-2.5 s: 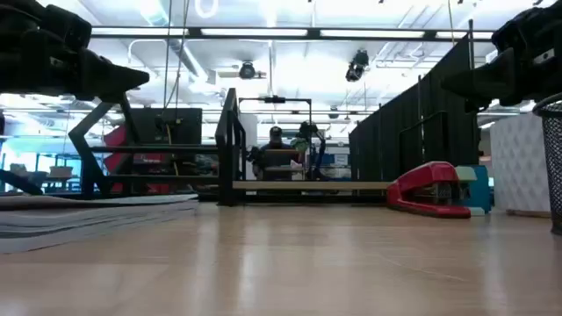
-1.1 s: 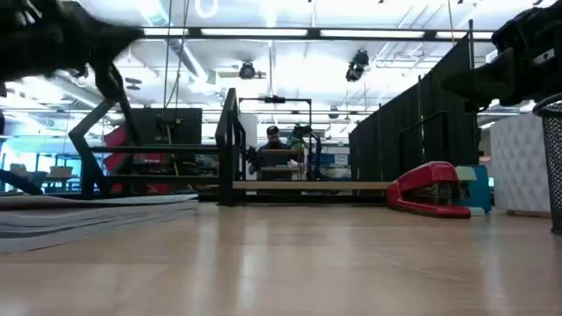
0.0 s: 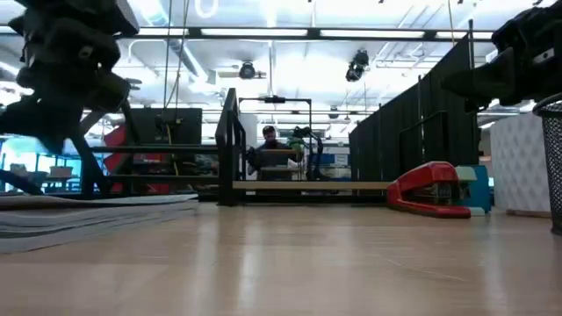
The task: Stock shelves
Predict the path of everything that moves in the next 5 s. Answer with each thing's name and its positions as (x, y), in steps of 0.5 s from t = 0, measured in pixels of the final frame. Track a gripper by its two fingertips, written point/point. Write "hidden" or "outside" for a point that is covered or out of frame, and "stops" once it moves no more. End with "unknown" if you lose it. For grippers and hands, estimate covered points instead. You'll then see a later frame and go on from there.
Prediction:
stack of papers: (81, 219) (81, 219) (82, 218) (85, 216) (84, 214) (83, 213) (86, 214) (90, 214) stops
left gripper: (54, 154)/(81, 144) (37, 183)/(70, 178) (36, 200)/(68, 198) (60, 201)/(78, 198) (88, 192)/(95, 189) (99, 184)/(104, 182) (100, 187)/(106, 185) (102, 194)/(109, 192) (104, 201)/(112, 198) (77, 179)/(85, 176) (61, 166)/(69, 163)

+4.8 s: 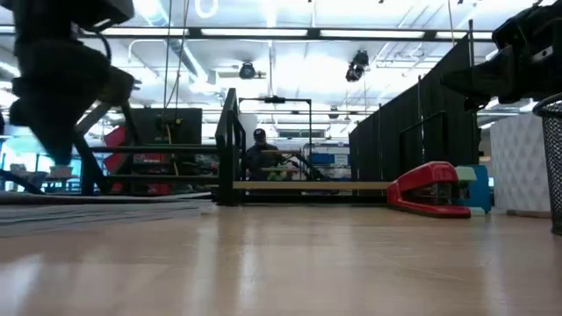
black mesh pen cup: (556, 164) (556, 164) (556, 164) (556, 164) (556, 164) (555, 164) (543, 165) (514, 112) (363, 110) (283, 125) (268, 149)
left gripper: (61, 166)/(69, 163) outside outside outside outside (559, 90)/(549, 93) (555, 138)/(540, 125) (518, 95)/(508, 93) (371, 107)/(366, 104) (293, 125)/(290, 123) (278, 140)/(276, 138)

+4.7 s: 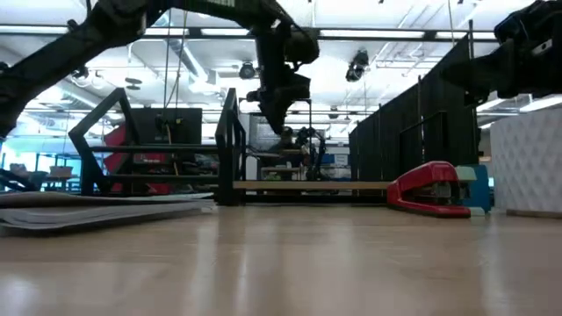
black mesh pen cup: (270, 135) (266, 159) stops
left gripper: (279, 134)/(277, 133) (278, 144)/(275, 142) (268, 145)/(265, 142) (277, 129)/(273, 126) (299, 102)/(292, 99) (321, 75)/(312, 72) (304, 67)/(294, 69) (288, 59)/(276, 66) (267, 57)/(254, 63) (254, 53)/(240, 58) (257, 44)/(243, 53)
right gripper: (439, 73)/(442, 76) (439, 72)/(442, 75) (439, 71)/(442, 75) (438, 71)/(441, 74) (437, 70)/(440, 74) (436, 69)/(439, 73) outside outside outside (560, 124)/(551, 116) (557, 123)/(551, 117)

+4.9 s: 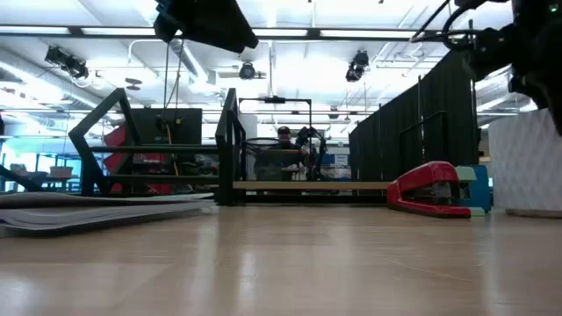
white textured cup: (532, 163) (525, 111) (404, 71) (359, 116) (369, 149) (382, 154) stops
left gripper: (257, 44)/(243, 53) (258, 42)/(243, 52) (276, 13)/(261, 24) (280, 8)/(265, 19) (279, 9)/(264, 21) (278, 7)/(263, 19) (277, 6)/(262, 19) (266, 8)/(267, 8) (257, 8)/(269, 0) stops
right gripper: (560, 136)/(554, 130) (546, 68)/(540, 64) (414, 30)/(416, 28) (361, 92)/(364, 89) (369, 131)/(368, 128) (382, 133)/(380, 131) (384, 120)/(381, 118) (402, 68)/(402, 64) outside outside outside

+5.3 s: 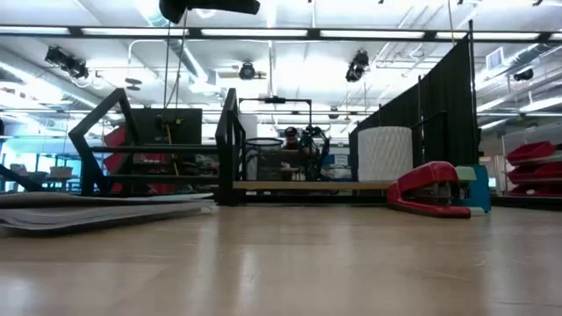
clear tub of blue clips: hidden hidden (311, 122) (306, 156) (305, 172) stops
right gripper: outside outside (303, 131)/(307, 130) (298, 161)/(303, 161) (295, 175)/(300, 174) (299, 120)/(303, 117) outside outside (544, 197)/(560, 202) (534, 209)/(560, 214) (514, 223)/(553, 228)

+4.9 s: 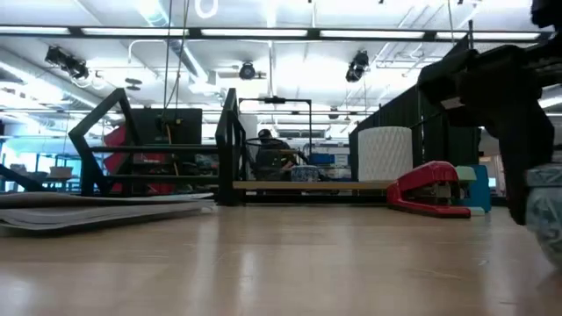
clear tub of green clips: (553, 213) (473, 196) (393, 179) (331, 168) (333, 169) (335, 170) stops
right gripper: (522, 225)/(560, 230) (450, 205)/(478, 208) (378, 186)/(393, 187) (323, 173)/(328, 171) (324, 173)/(329, 171) (326, 173)/(330, 171) (327, 161)/(330, 159) (304, 91)/(308, 92) (425, 33)/(430, 31) outside outside

